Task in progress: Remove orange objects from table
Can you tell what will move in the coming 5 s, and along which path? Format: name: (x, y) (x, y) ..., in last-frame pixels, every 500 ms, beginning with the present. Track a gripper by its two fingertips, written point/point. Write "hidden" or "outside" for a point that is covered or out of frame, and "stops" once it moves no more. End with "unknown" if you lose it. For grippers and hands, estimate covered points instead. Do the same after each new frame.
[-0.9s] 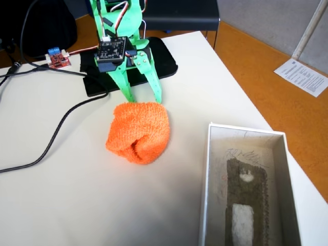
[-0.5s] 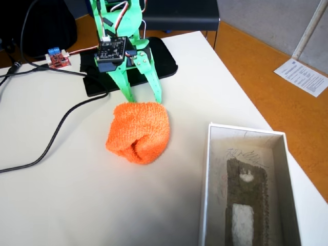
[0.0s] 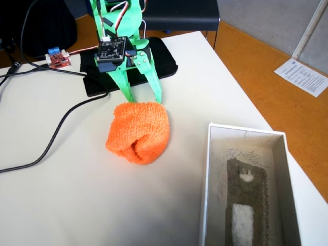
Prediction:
orange fuzzy sock: (139, 132) (139, 132) (139, 132) (139, 132) (139, 132) (139, 137) (135, 141) (140, 158) (140, 161) (137, 164) (115, 170)
green robot gripper: (134, 103)/(159, 103) (134, 103)/(159, 103) (134, 103)/(159, 103) (134, 103)/(161, 102) (135, 102)/(164, 100) (130, 107)/(164, 101) (109, 114)/(139, 109) (102, 141)/(152, 128) (100, 153)/(166, 125) (105, 171)/(163, 154) (90, 161)/(124, 163)

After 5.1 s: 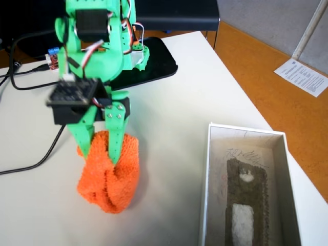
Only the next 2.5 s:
orange fuzzy sock: (109, 171) (254, 177) (305, 186) (259, 202) (272, 182) (259, 117)
green robot gripper: (86, 158)/(114, 164) (197, 147)/(255, 125) outside (246, 205)/(272, 181) (262, 198)/(287, 171) outside

